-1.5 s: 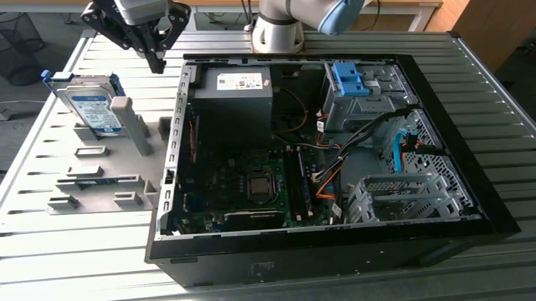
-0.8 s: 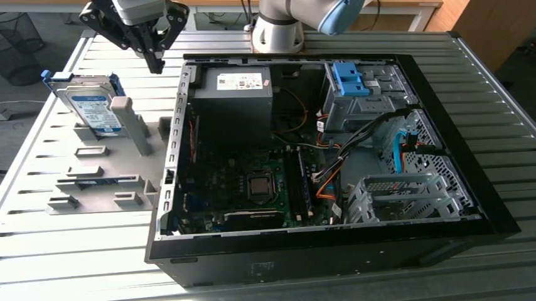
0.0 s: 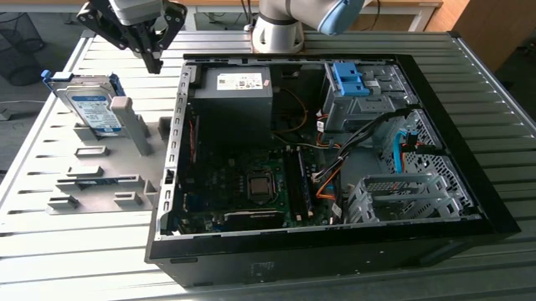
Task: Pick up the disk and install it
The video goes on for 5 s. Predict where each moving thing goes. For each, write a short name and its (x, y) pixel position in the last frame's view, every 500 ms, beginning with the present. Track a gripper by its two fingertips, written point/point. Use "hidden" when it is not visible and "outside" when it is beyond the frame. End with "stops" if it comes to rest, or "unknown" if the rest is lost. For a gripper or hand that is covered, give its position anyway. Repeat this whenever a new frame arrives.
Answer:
gripper: (162, 71)/(162, 71) (160, 70)/(159, 70) (153, 69)/(153, 69) (151, 69)/(150, 69) (151, 69)/(150, 69) (149, 69)/(149, 69) (147, 69)/(147, 69) (145, 69)/(145, 69) (144, 69)/(143, 69) stops

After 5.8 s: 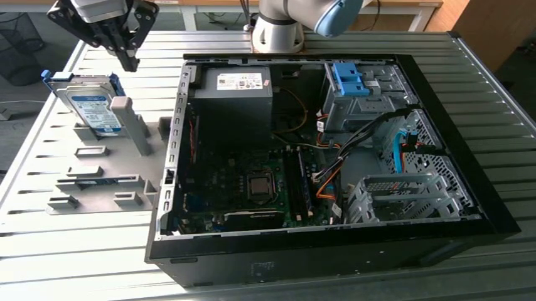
gripper: (139, 69)/(138, 69) (138, 69)/(137, 69) (137, 69)/(137, 69) (136, 69)/(135, 69) (135, 69)/(135, 69) (134, 69)/(133, 69) (129, 68)/(128, 68) (121, 66)/(120, 66) (112, 65)/(112, 65) (99, 64)/(98, 64) (88, 64)/(88, 64)

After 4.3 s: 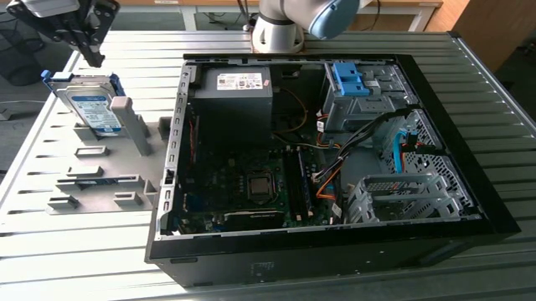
gripper: (104, 64)/(103, 64) (92, 64)/(92, 64) (81, 64)/(81, 64) (74, 62)/(74, 62) (66, 60)/(65, 60) stops

